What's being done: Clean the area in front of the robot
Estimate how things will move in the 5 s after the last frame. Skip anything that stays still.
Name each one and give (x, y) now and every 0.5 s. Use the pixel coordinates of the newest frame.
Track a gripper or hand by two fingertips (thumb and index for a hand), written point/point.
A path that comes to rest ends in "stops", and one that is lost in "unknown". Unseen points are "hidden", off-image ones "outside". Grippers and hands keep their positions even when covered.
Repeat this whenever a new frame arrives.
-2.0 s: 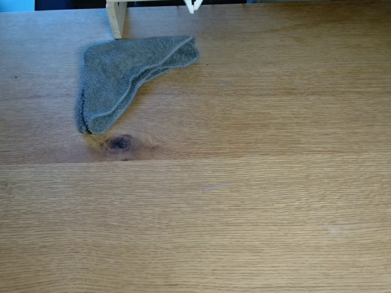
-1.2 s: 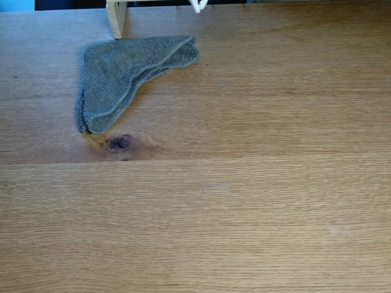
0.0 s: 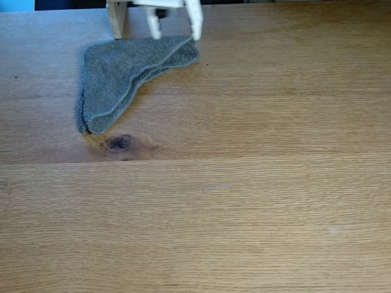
gray cleaning cloth: (125, 74) (125, 74) (124, 74) (114, 76) (110, 74) (170, 47) (222, 46) (220, 59) (206, 71) (214, 75) (238, 76)
white robot gripper: (157, 38)/(197, 40) (103, 51)/(143, 60) (96, 67)/(133, 78) (96, 68)/(104, 73) (91, 60)/(100, 65) (147, 36)/(159, 37) (201, 46)/(214, 41) (199, 61)/(212, 55) (182, 71)/(196, 66) (190, 77)/(204, 70) (214, 82)/(228, 71)
human hand: outside (362, 1)/(354, 5) (333, 18)/(335, 29) (341, 21)/(339, 35) outside outside outside outside outside outside outside

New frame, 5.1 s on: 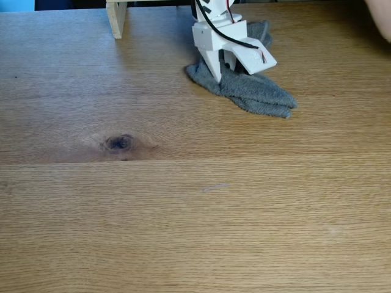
gray cleaning cloth: (243, 76) (239, 74) (235, 72) (235, 82) (235, 126) (242, 162) (225, 172) (198, 173) (214, 179) (230, 184) (203, 171)
white robot gripper: (219, 83)/(233, 71) (216, 75)/(230, 65) (213, 67)/(228, 59) (210, 72)/(228, 64) (208, 114)/(228, 106) (214, 160)/(233, 151) (196, 175)/(215, 167) (168, 174)/(188, 170) (185, 181)/(204, 173) (201, 188)/(220, 176) (177, 172)/(196, 164)

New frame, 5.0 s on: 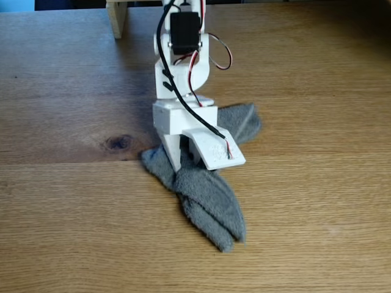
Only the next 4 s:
gray cleaning cloth: (203, 171) (213, 151) (89, 90) (81, 65) (95, 70) (104, 74) stops
white robot gripper: (177, 172)/(196, 164) (186, 131)/(210, 127) (64, 72)/(80, 78) (55, 53)/(70, 59) (75, 62)/(86, 68) (62, 53)/(87, 62) (92, 40)/(113, 47) (134, 29)/(147, 31) (176, 18)/(181, 15)

